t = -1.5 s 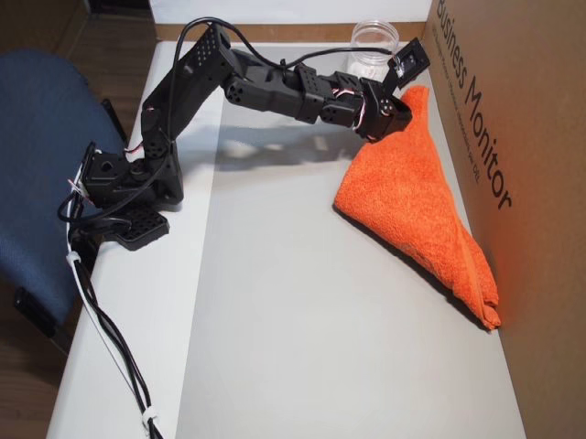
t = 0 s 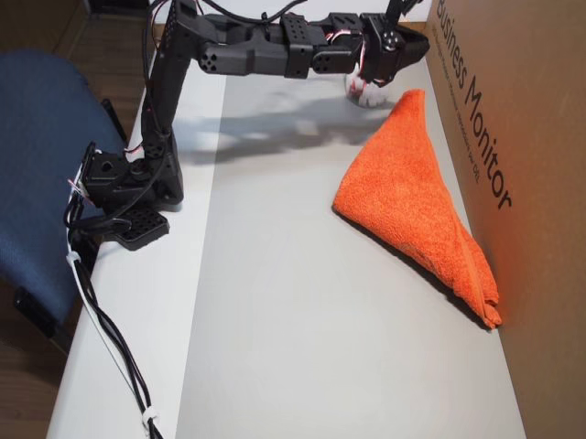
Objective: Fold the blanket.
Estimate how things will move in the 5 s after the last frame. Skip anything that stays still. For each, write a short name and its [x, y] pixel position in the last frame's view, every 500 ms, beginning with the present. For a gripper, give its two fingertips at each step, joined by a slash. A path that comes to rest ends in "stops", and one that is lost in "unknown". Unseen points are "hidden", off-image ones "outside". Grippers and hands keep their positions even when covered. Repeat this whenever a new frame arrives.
black robot gripper: [428, 48]/[428, 42] [418, 67]/[418, 61] [390, 101]/[391, 94] [374, 95]/[375, 88] [352, 107]/[354, 100] [329, 125]/[331, 118] [309, 139]/[311, 132] [294, 150]/[297, 143] [284, 160]/[286, 154] [279, 170]/[281, 164] [272, 182]/[274, 176]

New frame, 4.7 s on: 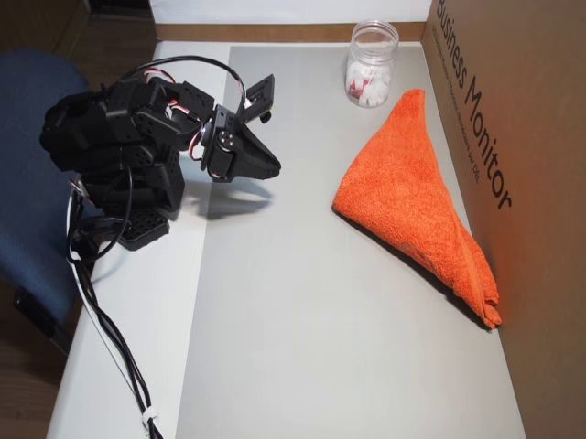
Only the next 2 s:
black robot gripper: [278, 174]/[280, 167] [267, 187]/[269, 182] [244, 205]/[247, 200] [232, 213]/[235, 208] [232, 213]/[235, 208]

